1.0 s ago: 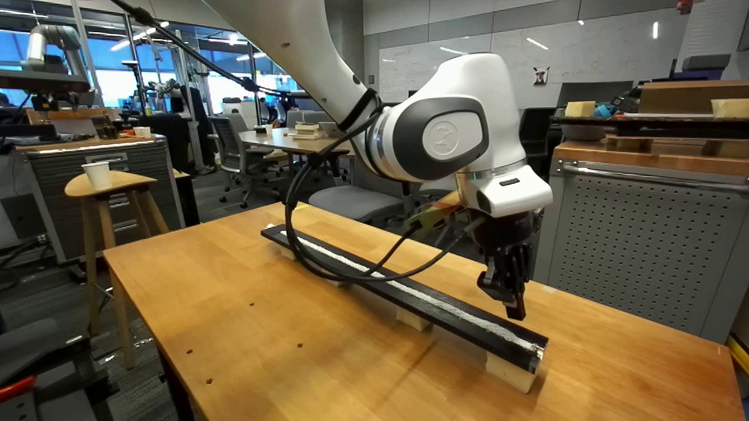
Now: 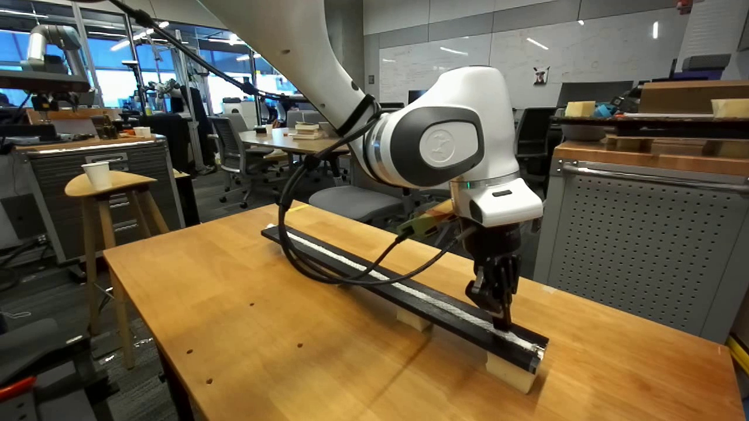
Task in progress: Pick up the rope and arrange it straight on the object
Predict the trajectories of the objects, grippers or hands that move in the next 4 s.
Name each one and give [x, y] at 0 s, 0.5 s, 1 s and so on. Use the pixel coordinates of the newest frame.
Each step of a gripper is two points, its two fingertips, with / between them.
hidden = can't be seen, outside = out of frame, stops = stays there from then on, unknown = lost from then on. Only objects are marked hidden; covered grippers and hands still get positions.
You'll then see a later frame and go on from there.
gripper: [503, 330]/[504, 330] [509, 337]/[509, 336] [509, 336]/[509, 335] [495, 325]/[495, 324] [464, 291]/[464, 291] [425, 260]/[425, 260] [388, 234]/[388, 234] [350, 219]/[348, 217] [346, 220]/[342, 217]

